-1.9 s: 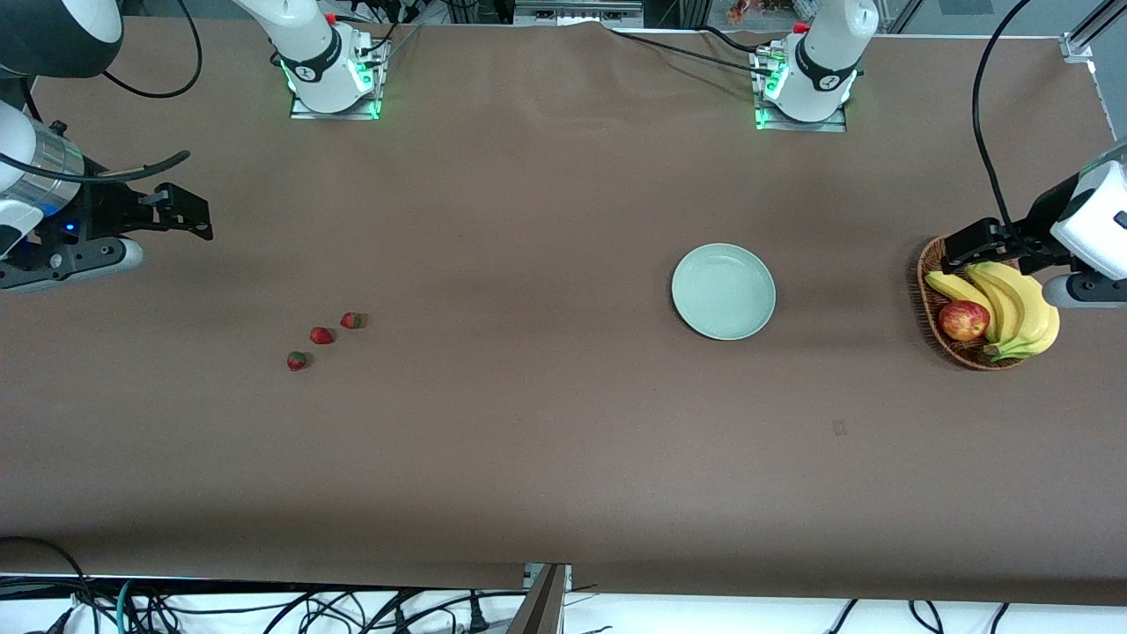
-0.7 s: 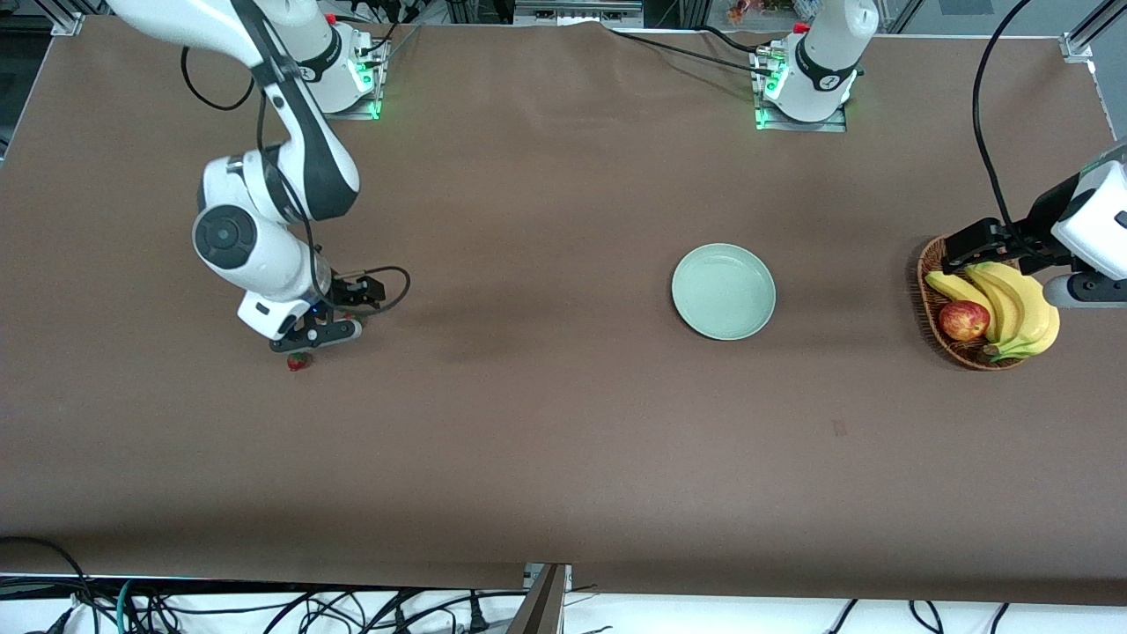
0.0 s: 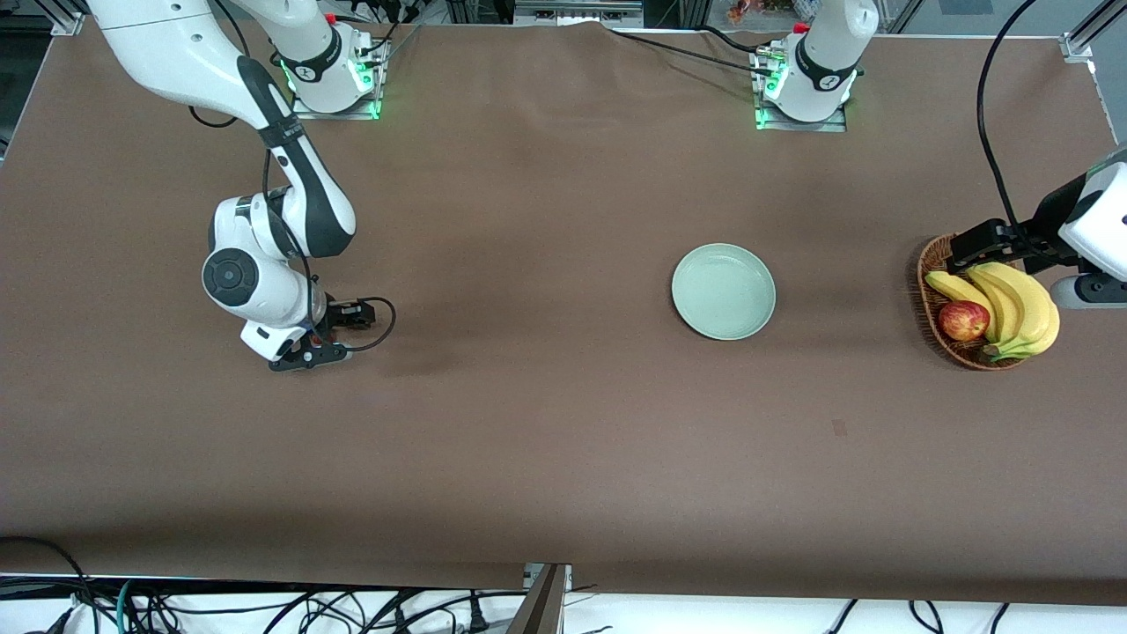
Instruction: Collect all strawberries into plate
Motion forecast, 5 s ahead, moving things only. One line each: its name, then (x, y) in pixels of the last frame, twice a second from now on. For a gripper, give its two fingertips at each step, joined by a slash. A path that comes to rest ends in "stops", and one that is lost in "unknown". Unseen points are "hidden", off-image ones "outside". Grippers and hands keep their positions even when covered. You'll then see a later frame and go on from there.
red strawberry: hidden hidden hidden (476, 311) (586, 299) (650, 292) (657, 291) (658, 291) (660, 292) (660, 292) hidden
robot's left gripper: (950, 267)/(1023, 267) (941, 268)/(1013, 268) (893, 279)/(962, 282) (809, 286)/(875, 288) (751, 311)/(813, 314) (727, 325)/(785, 330) (659, 316)/(711, 323) (621, 295)/(665, 312) (632, 293)/(658, 330) (641, 274)/(655, 315) (660, 279)/(665, 322)
robot's right gripper: (324, 331)/(365, 324) (331, 325)/(362, 319) (343, 325)/(361, 322) (473, 305)/(492, 307) (596, 272)/(620, 279) (455, 310)/(506, 317) (346, 333)/(395, 332) (307, 323)/(353, 319) (285, 331)/(328, 327) (303, 338)/(334, 335) (316, 343)/(334, 341)

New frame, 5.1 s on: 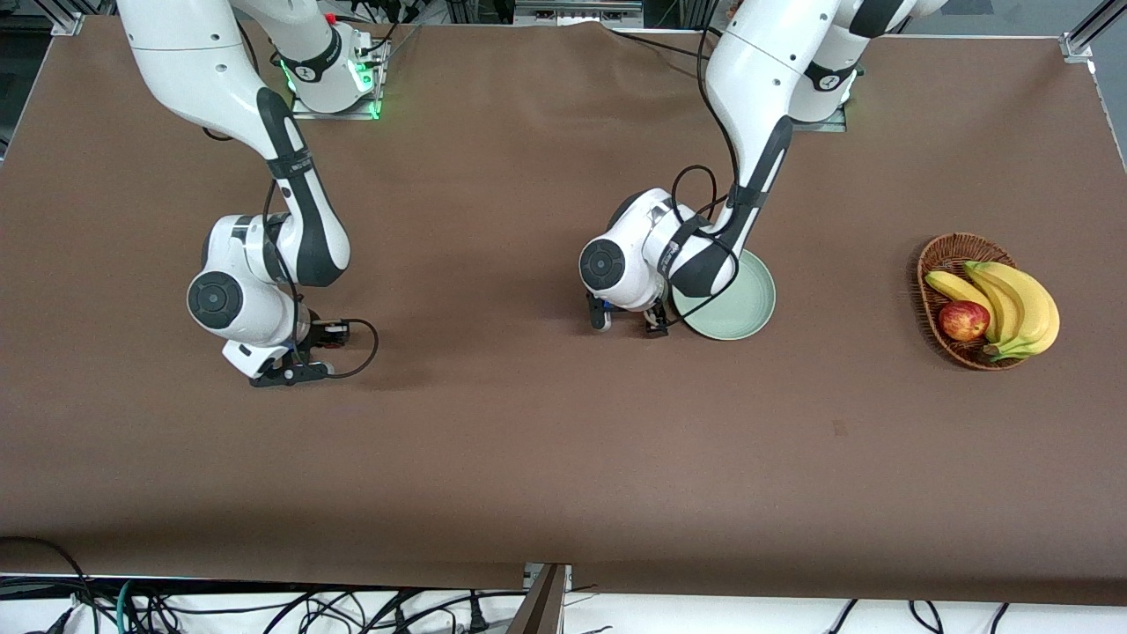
robot's left gripper: (660, 279)/(665, 321) (661, 292)/(663, 308) (691, 302)/(693, 318) (745, 310)/(749, 326) (726, 295)/(728, 314) (702, 278)/(708, 324) (622, 264)/(631, 309) (602, 274)/(609, 317) (595, 275)/(600, 313) (598, 285)/(601, 310) (616, 290)/(619, 306)
robot's right gripper: (322, 343)/(341, 340) (412, 323)/(430, 323) (463, 308)/(481, 310) (542, 284)/(559, 289) (558, 276)/(593, 286) (420, 314)/(469, 316) (281, 353)/(329, 345) (266, 366)/(309, 358) (283, 366)/(312, 360) (305, 358)/(320, 354) (362, 339)/(378, 337)

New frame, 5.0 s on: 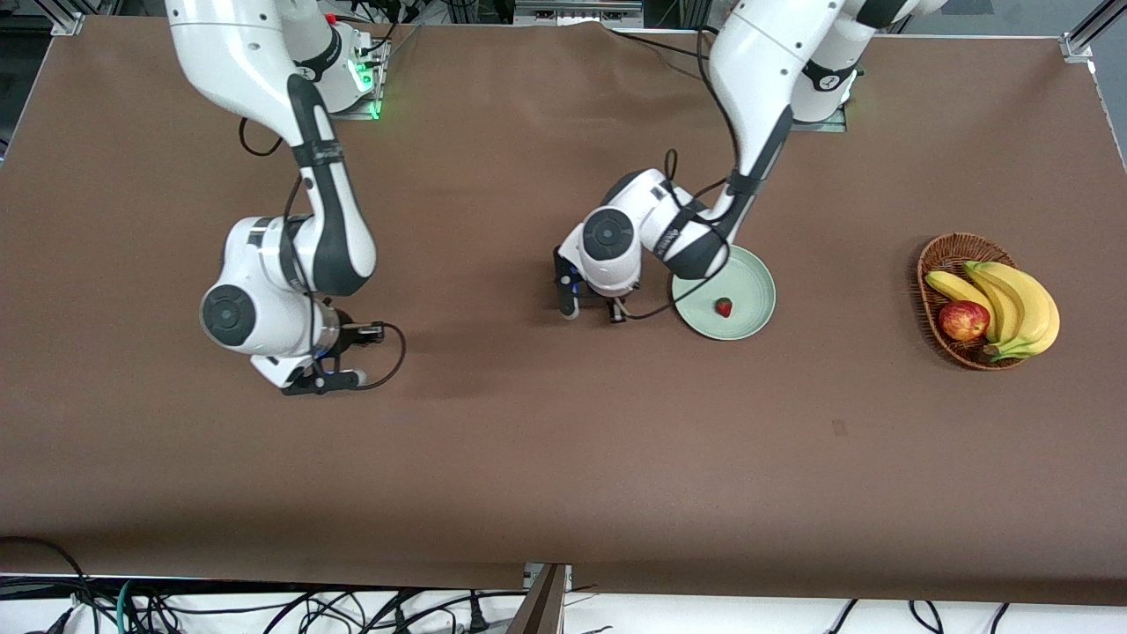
robot's left gripper: (614, 290)/(616, 306) (693, 305)/(694, 323) (704, 293)/(705, 318) (707, 283)/(709, 331) (627, 274)/(634, 319) (567, 260)/(578, 302) (550, 288)/(565, 329) (547, 298)/(563, 337) stops
robot's right gripper: (360, 340)/(375, 338) (429, 316)/(444, 318) (518, 292)/(542, 301) (439, 314)/(485, 328) (347, 336)/(396, 343) (321, 307)/(372, 313) (219, 226)/(283, 227) (170, 211)/(237, 206) (168, 221)/(237, 216) (158, 226)/(228, 222) (127, 228)/(197, 227)

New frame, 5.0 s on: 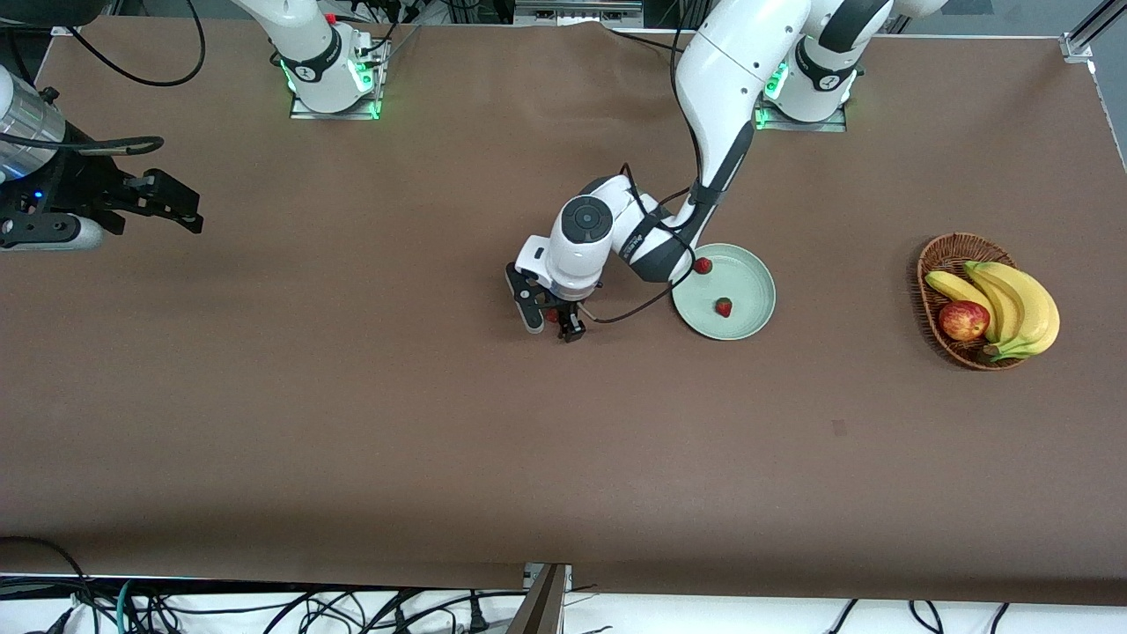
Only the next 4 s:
red strawberry with green top: (555, 312) hidden hidden hidden hidden hidden (711, 293) stops
robot's left gripper: (550, 303)/(564, 334) (554, 314)/(560, 328) (613, 318)/(618, 334) (711, 306)/(716, 323) (714, 291)/(721, 313) (734, 268)/(758, 314) (818, 267)/(869, 307) (935, 273)/(1010, 288) (946, 230)/(1018, 228)

